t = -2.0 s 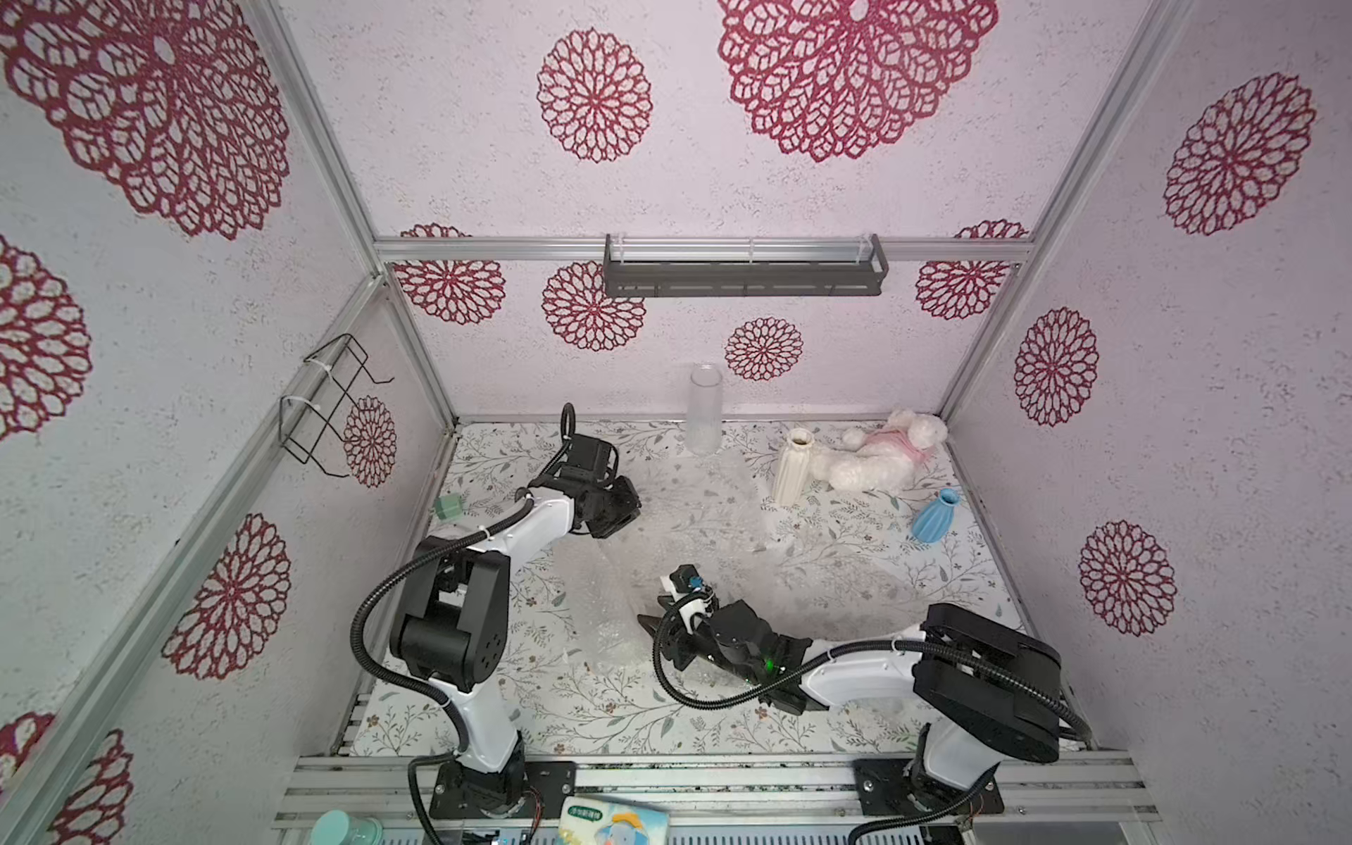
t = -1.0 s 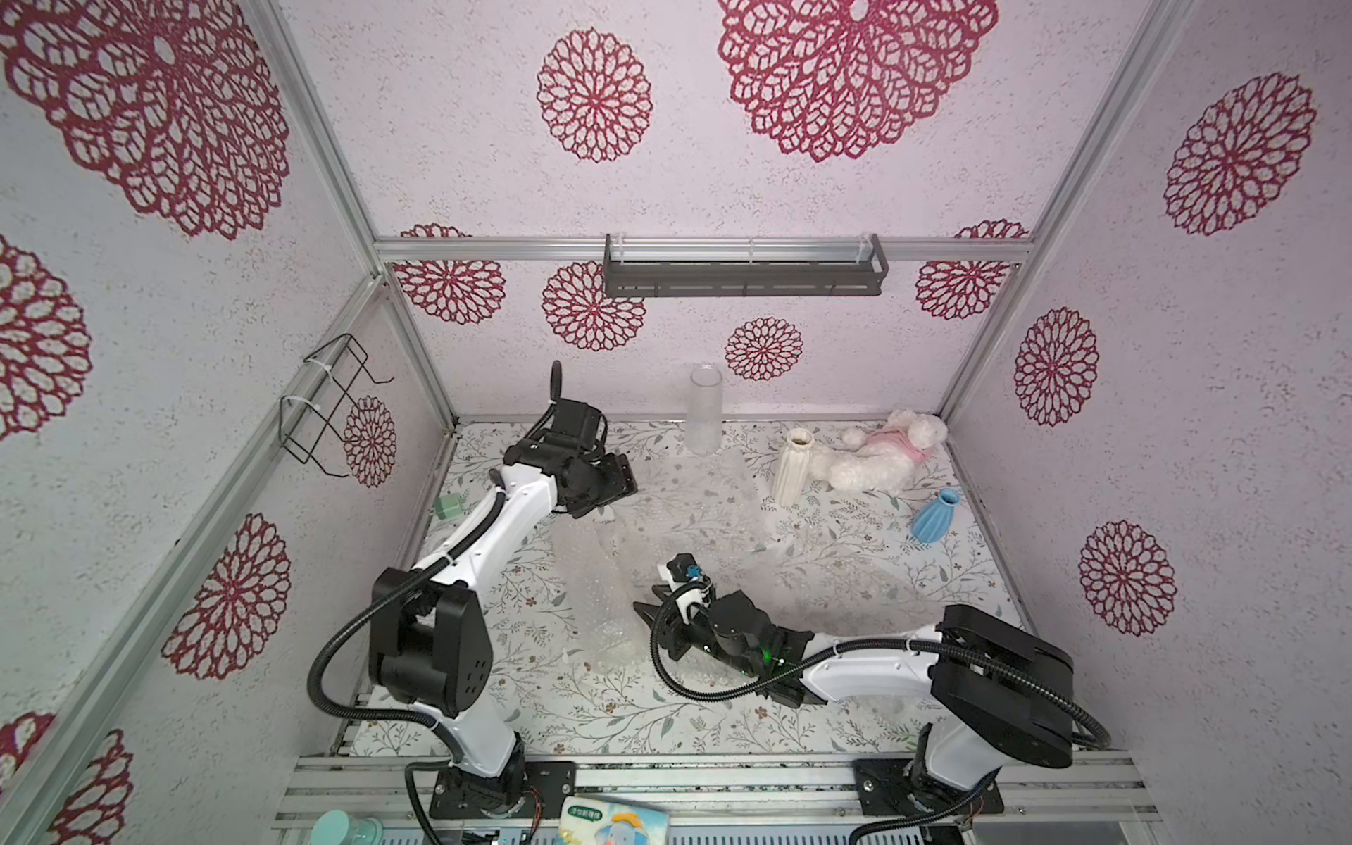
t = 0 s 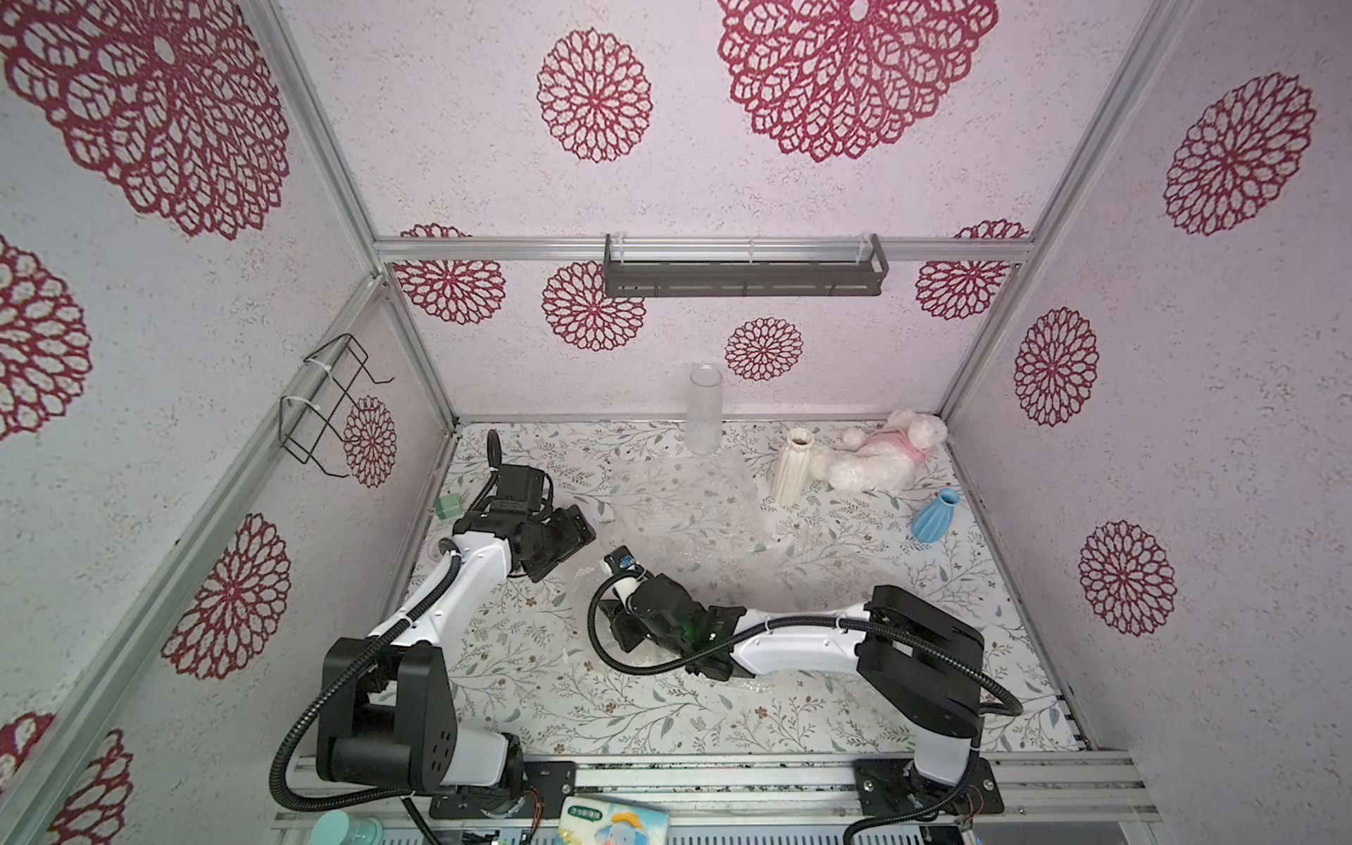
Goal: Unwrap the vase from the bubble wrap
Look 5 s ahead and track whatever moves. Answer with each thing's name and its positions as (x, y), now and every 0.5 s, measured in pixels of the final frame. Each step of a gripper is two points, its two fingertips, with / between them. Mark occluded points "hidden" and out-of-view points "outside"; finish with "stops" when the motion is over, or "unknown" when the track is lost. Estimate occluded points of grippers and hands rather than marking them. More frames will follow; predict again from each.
robot's left gripper: (559, 560)/(594, 533) (564, 562)/(599, 535) (570, 576)/(606, 551) (560, 594)/(597, 569) (554, 603)/(591, 576) (548, 610)/(581, 580) (544, 616)/(575, 583) (541, 605)/(572, 572) (573, 571)/(610, 546) (598, 544)/(606, 538) (605, 564)/(608, 562)
robot's right gripper: (600, 602)/(614, 591) (617, 588)/(618, 588) (633, 584)/(634, 583) (642, 587)/(643, 587) (640, 588)/(643, 586) (641, 590)/(645, 588) stops

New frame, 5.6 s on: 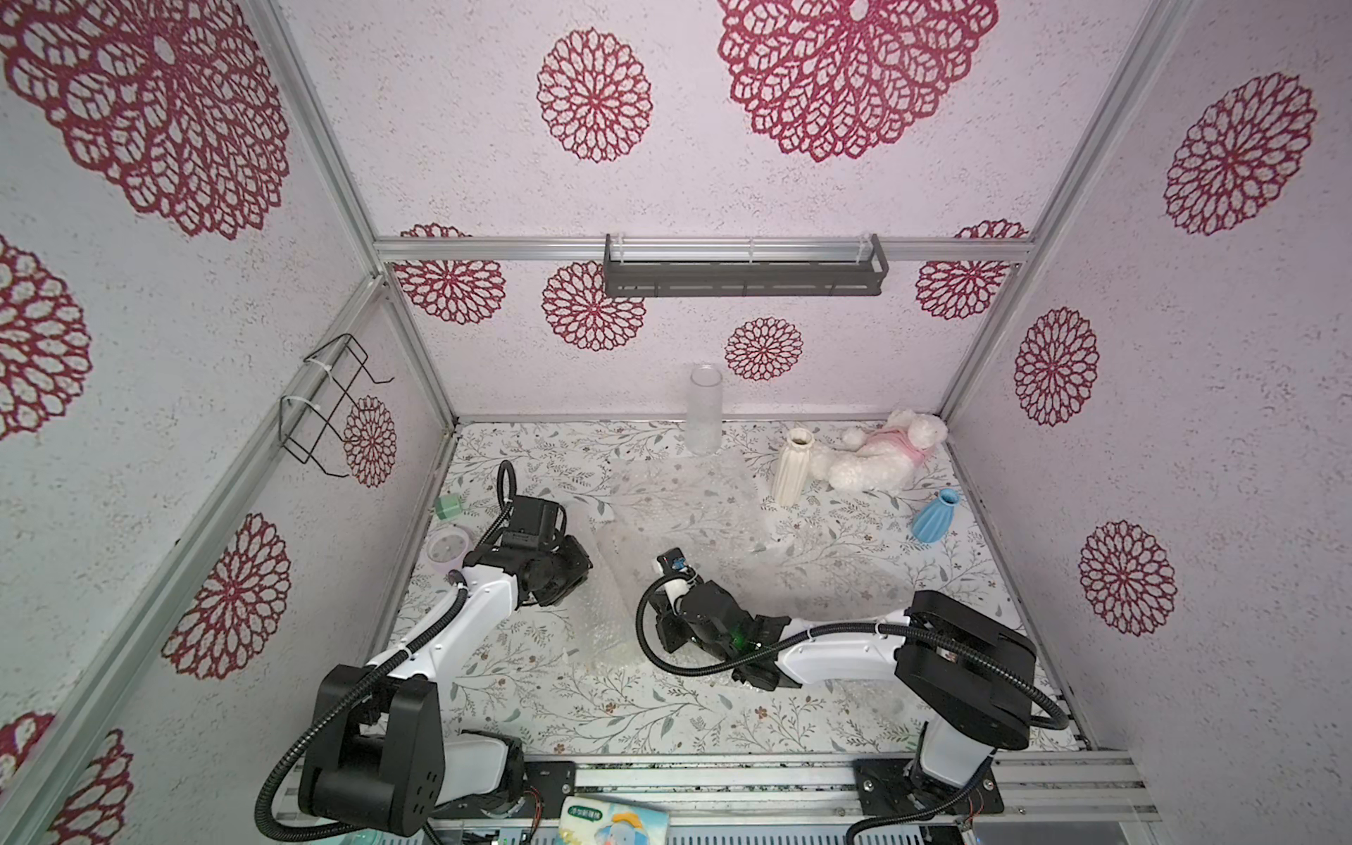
clear glass vase: (600, 594) (596, 594) (589, 591) (585, 589) (575, 594) (575, 595) (569, 602) (563, 603) stops
bubble wrap sheet: (604, 591) (602, 591) (596, 589) (589, 589) (579, 594) (579, 595) stops
robot's left gripper: (583, 574)/(586, 571) (574, 578)/(577, 576) (562, 593)/(565, 591) (552, 602)/(556, 598) (553, 567)/(567, 553) (570, 571)/(585, 558) (561, 575)/(576, 561) (538, 595)/(553, 580) (540, 574)/(556, 560) (598, 579)/(616, 569) (585, 596)/(603, 586)
robot's right gripper: (650, 598)/(654, 596) (651, 594)/(655, 591) (623, 596)/(627, 592) (604, 615)/(608, 611) (572, 633)/(576, 628) (566, 639)/(570, 633) (597, 645)/(601, 639) (622, 630)/(627, 625) (644, 610)/(649, 606) (660, 616)/(665, 612) (661, 617)/(666, 613)

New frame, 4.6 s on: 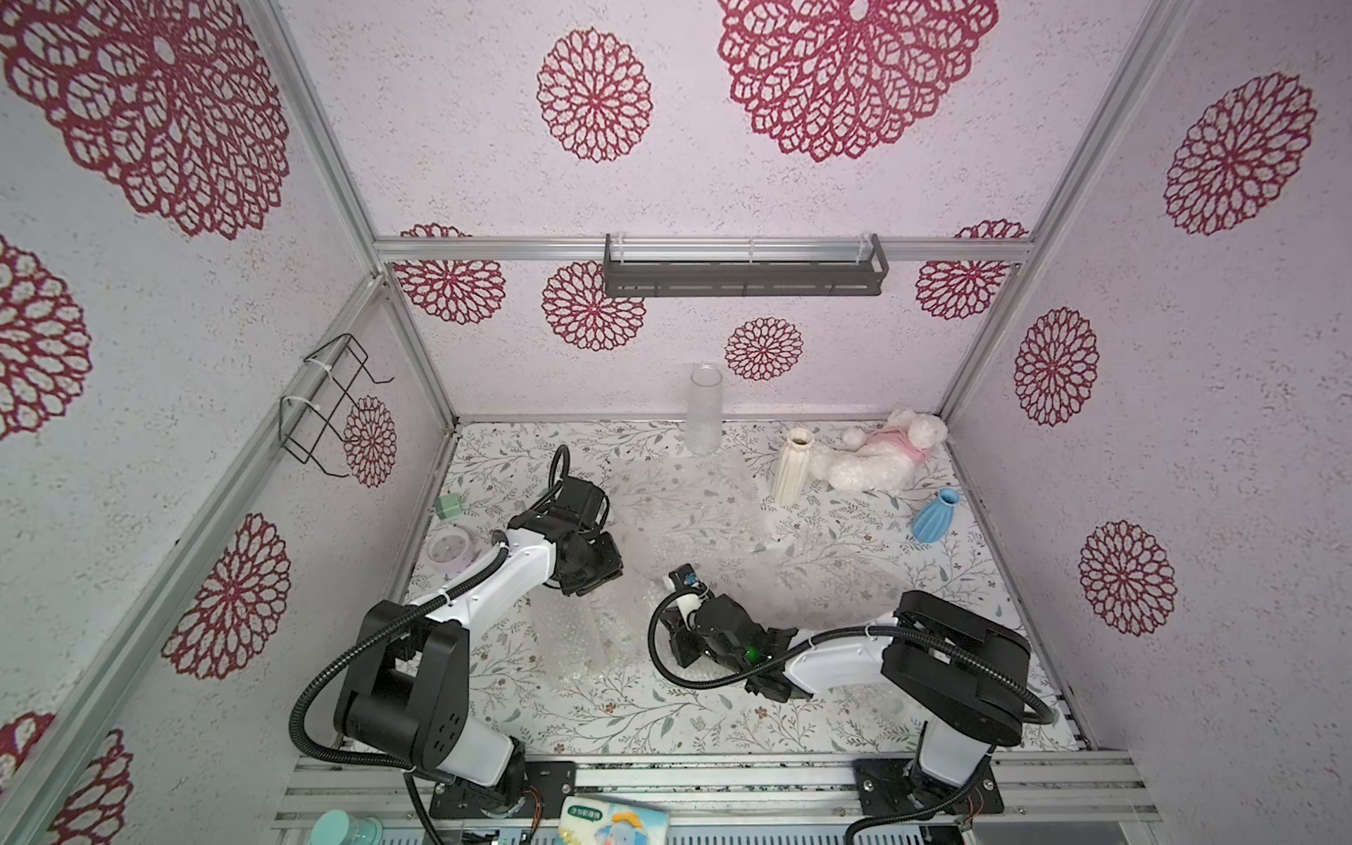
clear glass vase: (564, 604) (556, 608) (546, 609) (545, 611) (547, 615) (536, 622) (522, 628) (518, 630) (516, 630) (526, 627) (539, 621)
robot's left gripper: (600, 581)/(618, 571) (575, 595)/(594, 585) (536, 603)/(554, 590) (535, 584)/(553, 569) (578, 590)/(598, 580) (565, 604)/(585, 593) (546, 605)/(564, 591) stops
robot's right gripper: (661, 616)/(666, 613) (661, 616)/(666, 613) (661, 617)/(666, 613) (661, 616)/(666, 613) (655, 615)/(660, 612) (667, 616)/(671, 614) (689, 598)/(696, 595) (653, 602)/(673, 593) (631, 620)/(641, 615) (652, 597)/(653, 596) (690, 593)/(691, 593)

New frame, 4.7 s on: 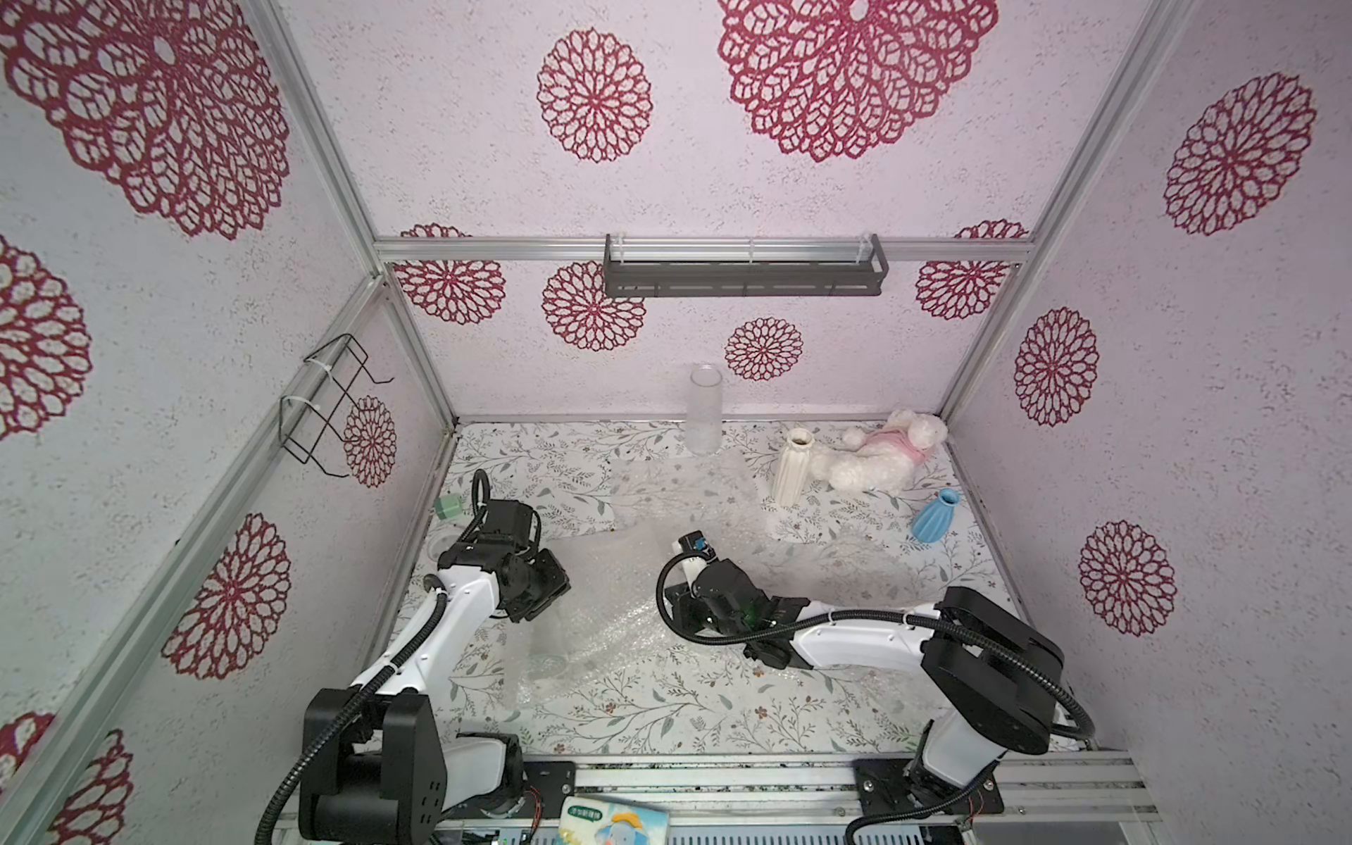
clear glass vase: (532, 625) (543, 619) (545, 619) (545, 619) (545, 619) (542, 618) (541, 614) (547, 606) (541, 573) (543, 524) (556, 477)
robot's left gripper: (550, 601)/(569, 586) (532, 601)/(550, 585) (530, 570)/(563, 553) (523, 580)/(567, 569) (526, 575)/(567, 569) (527, 582)/(564, 577) (508, 559)/(548, 547) (507, 573)/(550, 557) (497, 554)/(542, 538) (515, 484)/(558, 474) (525, 437)/(563, 427)
robot's right gripper: (668, 592)/(669, 591) (697, 591)/(698, 591) (698, 593)/(699, 593) (696, 597)/(697, 597) (693, 603)/(696, 602) (695, 601)/(698, 600) (697, 597)/(700, 595) (711, 601)/(715, 599) (711, 601)/(715, 599) (708, 603)/(712, 601) (702, 610)/(706, 607)

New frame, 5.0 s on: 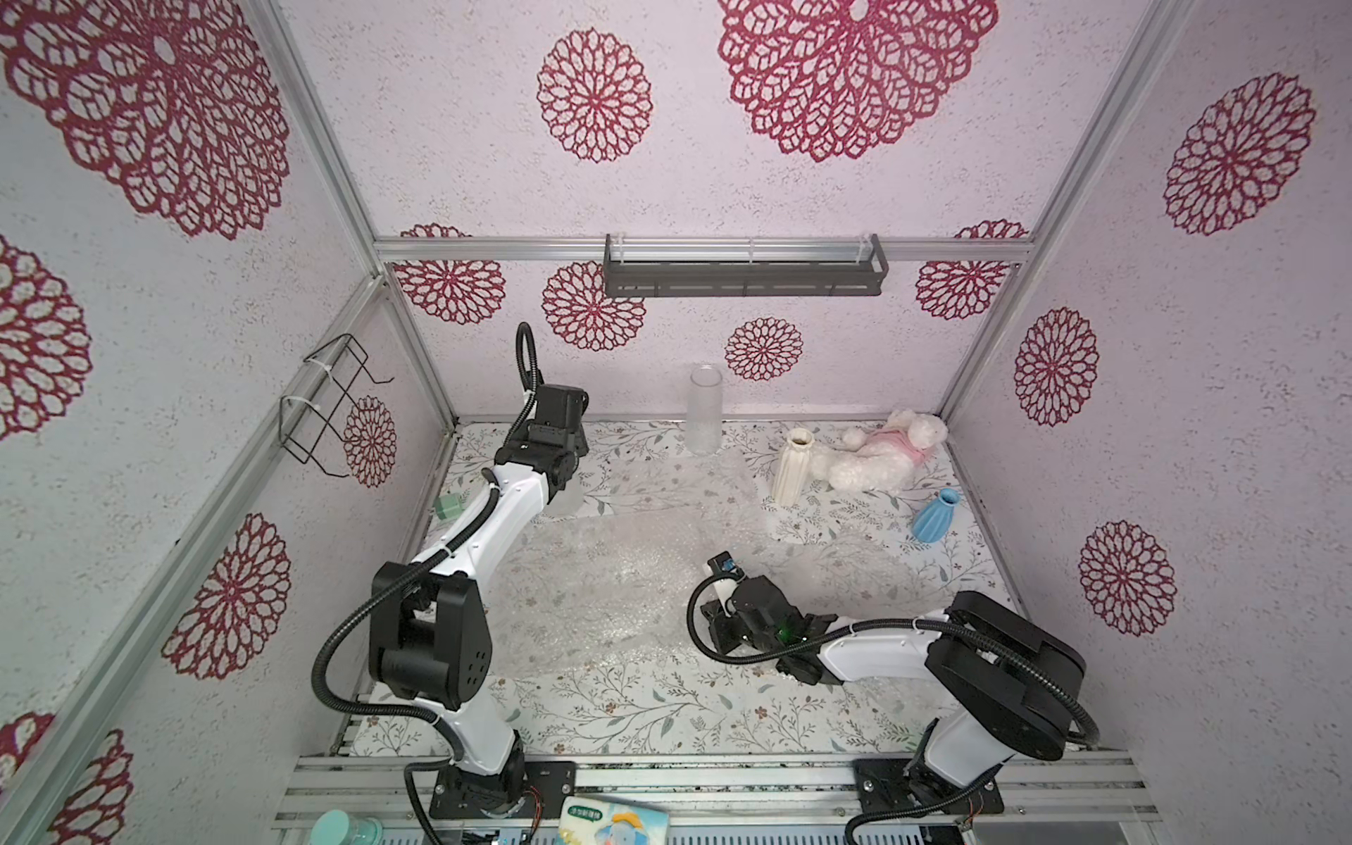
robot's left gripper: (525, 437)/(563, 427) (536, 428)/(571, 419) (532, 425)/(578, 414) (506, 407)/(562, 391) (460, 528)/(519, 506) (449, 561)/(505, 535) (442, 565)/(496, 539) (445, 552)/(496, 528) (461, 535)/(513, 519) stops
robot's right gripper: (702, 610)/(706, 607) (692, 602)/(697, 599) (680, 598)/(706, 581) (708, 541)/(759, 513) (878, 519)/(942, 529) (899, 548)/(960, 564) (900, 554)/(959, 571) (893, 540)/(950, 556) (884, 539)/(940, 551) stops

